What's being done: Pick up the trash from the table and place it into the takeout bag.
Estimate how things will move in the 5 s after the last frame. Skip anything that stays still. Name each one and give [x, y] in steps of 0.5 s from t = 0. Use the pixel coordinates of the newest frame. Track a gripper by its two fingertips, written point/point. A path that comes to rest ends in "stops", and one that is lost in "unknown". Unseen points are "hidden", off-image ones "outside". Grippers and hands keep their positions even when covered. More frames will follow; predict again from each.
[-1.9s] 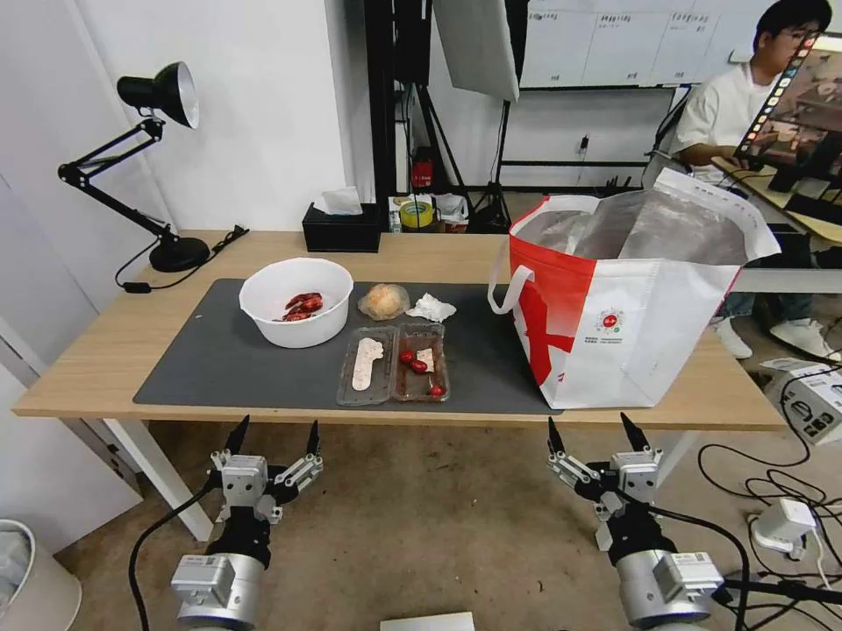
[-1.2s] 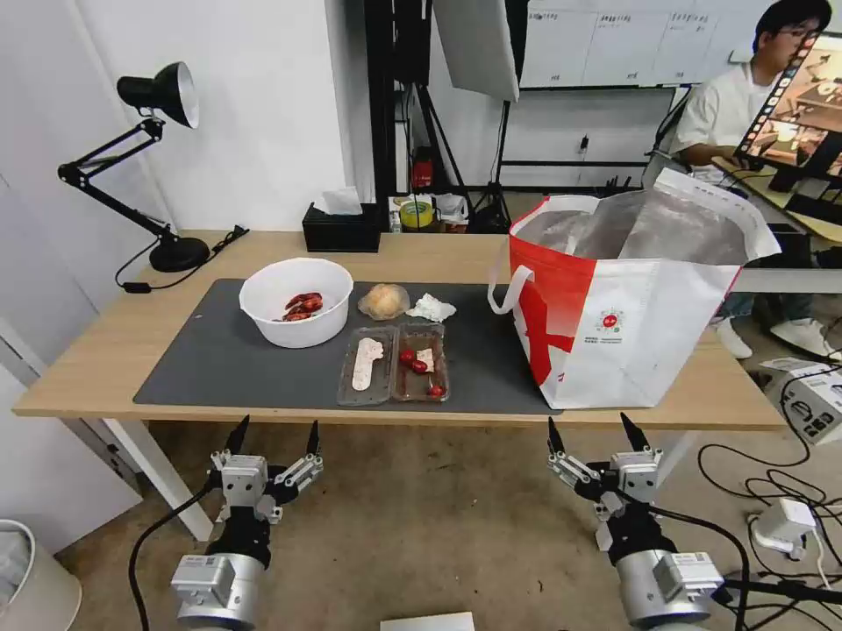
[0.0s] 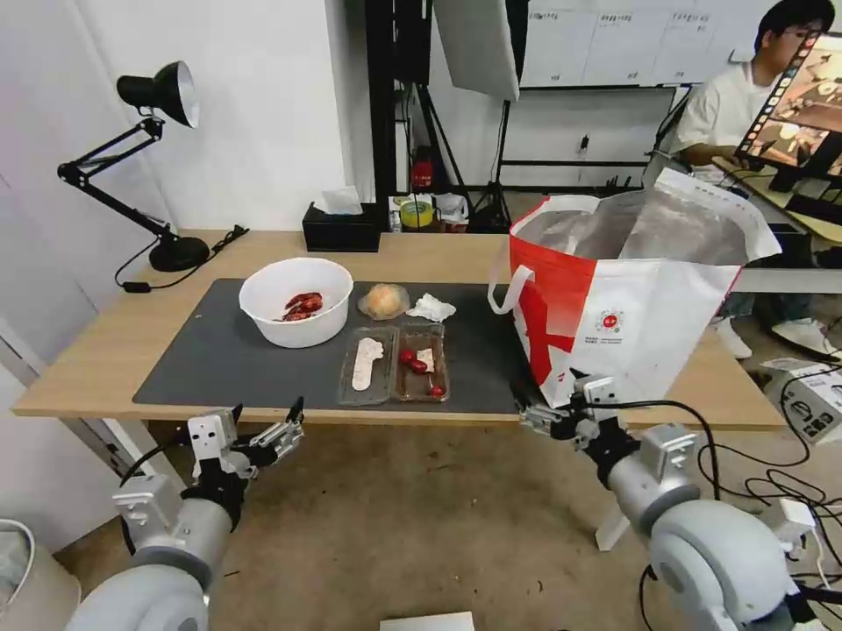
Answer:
robot's left gripper: [238, 408]/[302, 398] [240, 408]/[303, 397] [242, 407]/[302, 393] [294, 424]/[334, 392] [319, 430]/[351, 392] [342, 423]/[370, 384] [363, 419]/[390, 380] [376, 411]/[401, 372] stops
robot's right gripper: [573, 371]/[513, 387] [569, 382]/[511, 396] [568, 380]/[509, 394] [571, 377]/[511, 392] [561, 378]/[503, 395] [557, 381]/[500, 398] [556, 381]/[498, 398] [556, 380]/[500, 396] [559, 379]/[502, 395] [554, 383]/[498, 399] [554, 384]/[498, 400]

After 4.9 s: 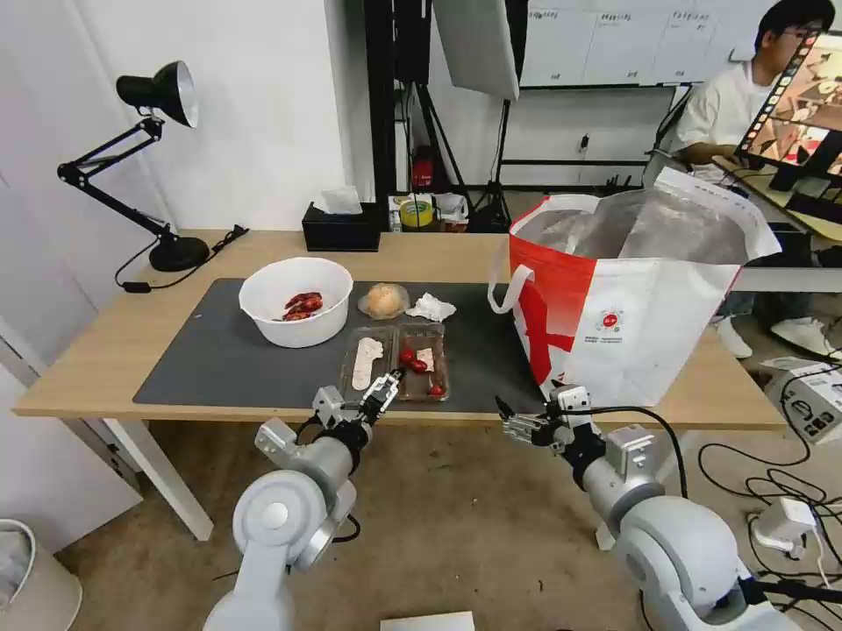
clear plastic clamshell box with tomatoes: [393, 364] [393, 363] [396, 357] [405, 355] [417, 357] stops
robot's left gripper: [380, 409]/[404, 368] [381, 403]/[404, 363] [377, 397]/[398, 355] [368, 378]/[388, 337] [371, 363]/[391, 322] [381, 350]/[409, 317] [409, 343]/[437, 349] [422, 357]/[425, 358] [421, 366]/[421, 366] stops
robot's right gripper: [554, 384]/[498, 400] [554, 385]/[498, 400] [553, 387]/[497, 402] [550, 388]/[494, 403] [551, 388]/[496, 403] [556, 387]/[500, 402] [552, 382]/[498, 391] [545, 374]/[493, 376] [513, 366]/[470, 355] [476, 355]/[439, 333] [459, 357]/[421, 335]

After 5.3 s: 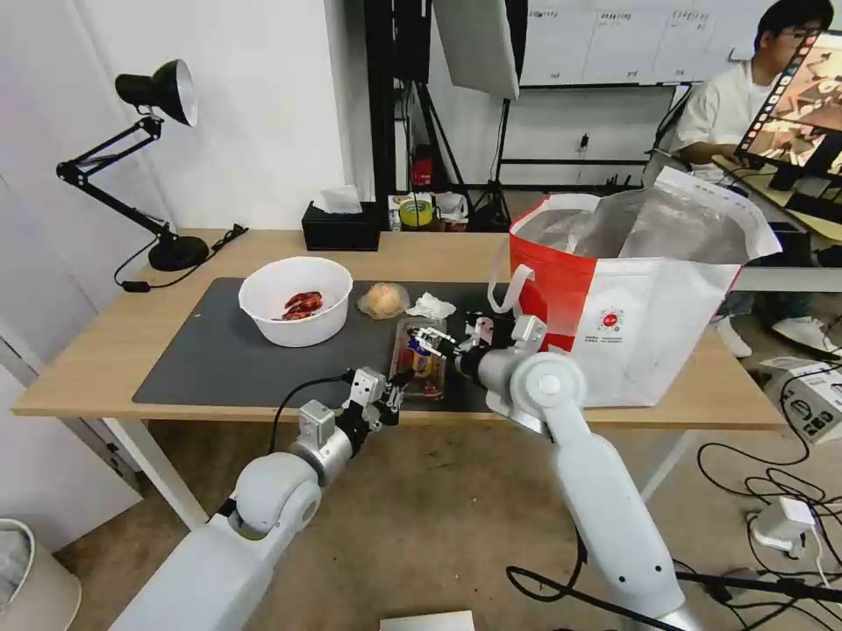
clear plastic clamshell box with tomatoes: [418, 359] [418, 359] [418, 359] [417, 359] [413, 358] [407, 356] [401, 353] [424, 307] [465, 232] [541, 182] [585, 186]
robot's left gripper: [413, 371]/[413, 371] [412, 371]/[412, 371] [412, 371]/[412, 371] [413, 370]/[413, 370] [415, 370]/[415, 370] [409, 370]/[409, 370] [375, 369]/[381, 371] [303, 377]/[341, 385] [294, 386]/[350, 397] stops
robot's right gripper: [447, 356]/[410, 333] [437, 356]/[401, 330] [437, 354]/[401, 329] [433, 354]/[397, 328] [429, 354]/[405, 338] [423, 351]/[419, 349] [419, 340]/[419, 340] [420, 307]/[420, 307] [478, 205]/[478, 205] [568, 148]/[568, 148] [627, 158]/[627, 158]

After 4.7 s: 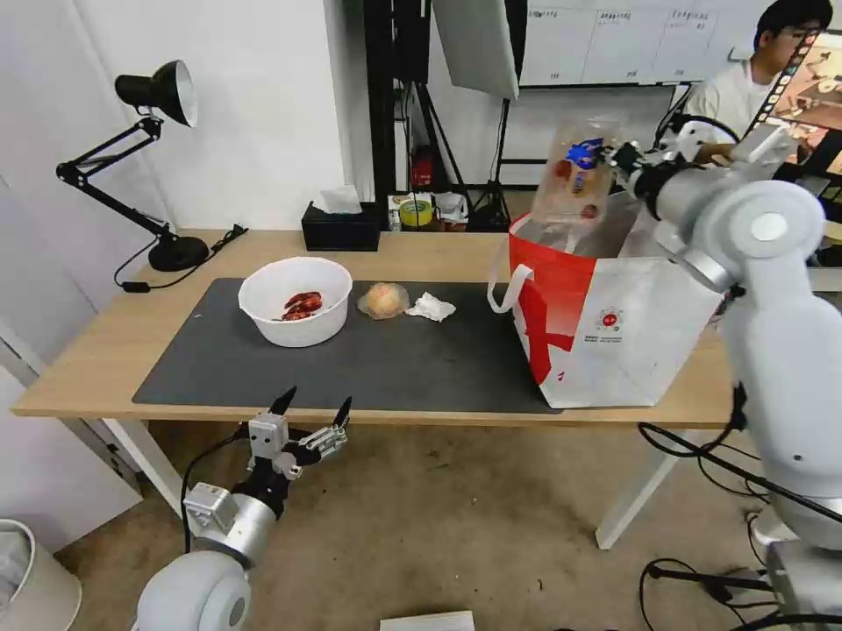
clear plastic clamshell box with tomatoes: [576, 175] [591, 193] [595, 218] [587, 239] hidden hidden hidden hidden hidden hidden hidden
robot's left gripper: [293, 391]/[350, 400] [296, 390]/[354, 400] [298, 391]/[356, 402] [299, 393]/[357, 404] [292, 391]/[350, 401] [290, 385]/[348, 396] [293, 385]/[350, 397] [285, 399]/[341, 411] [275, 404]/[331, 417] [262, 410]/[319, 423] [264, 410]/[320, 423]
robot's right gripper: [600, 150]/[600, 150] [628, 169]/[627, 169] [620, 186]/[619, 186] [628, 199]/[608, 177] [585, 213]/[543, 183] [537, 221]/[484, 228] [528, 317]/[476, 338] [531, 376]/[478, 396] [534, 401]/[482, 418] [534, 408]/[484, 423] [529, 413]/[479, 426]

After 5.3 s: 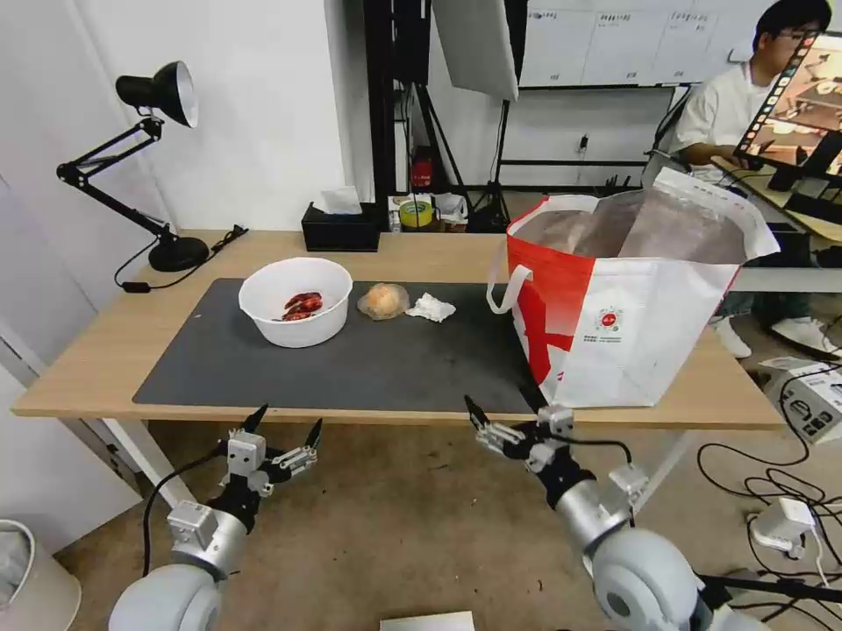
robot's right gripper: [517, 388]/[466, 400] [477, 352]/[427, 364] [458, 317]/[408, 321] [454, 307]/[407, 306] [452, 303]/[407, 302] [459, 304]/[415, 303] [459, 300]/[415, 300] [457, 300]/[413, 301] [456, 304]/[412, 305] [456, 305]/[413, 307] [444, 307]/[420, 307]

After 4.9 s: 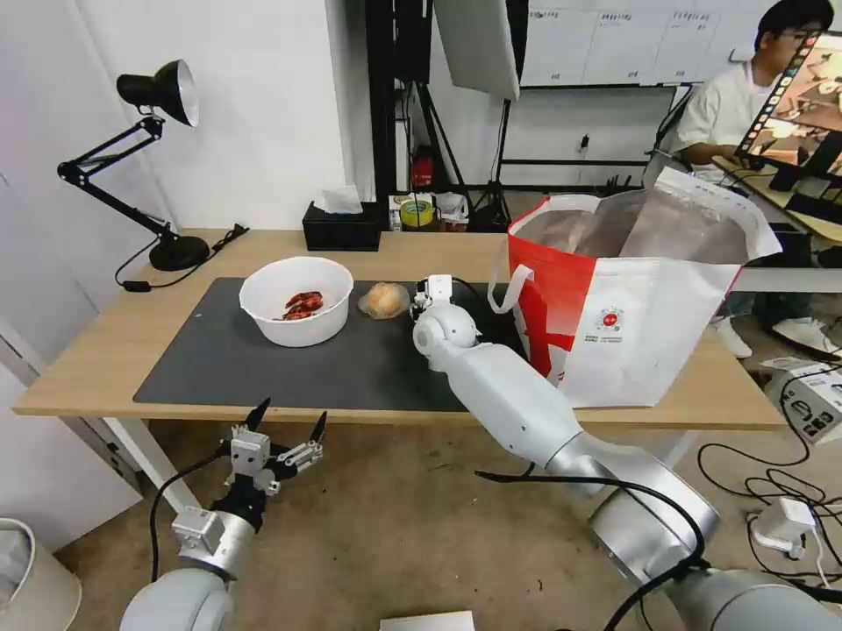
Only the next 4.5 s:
crumpled white tissue: [430, 308] [437, 297] [437, 284] [438, 271] [447, 263] [482, 216] [528, 176] [609, 167] [629, 179] hidden
robot's left gripper: [267, 402]/[326, 415] [270, 402]/[329, 414] [273, 403]/[331, 415] [269, 407]/[329, 418] [267, 412]/[326, 422] [267, 417]/[327, 427] [270, 420]/[330, 431] [273, 413]/[334, 425] stops
robot's right gripper: [446, 306]/[419, 307] [438, 307]/[437, 307] [452, 292]/[452, 292] [440, 281]/[439, 281] [448, 275]/[448, 275] [463, 246]/[463, 246] [538, 186]/[537, 186] [615, 188]/[615, 188] [640, 198]/[622, 196] [660, 214]/[603, 210]

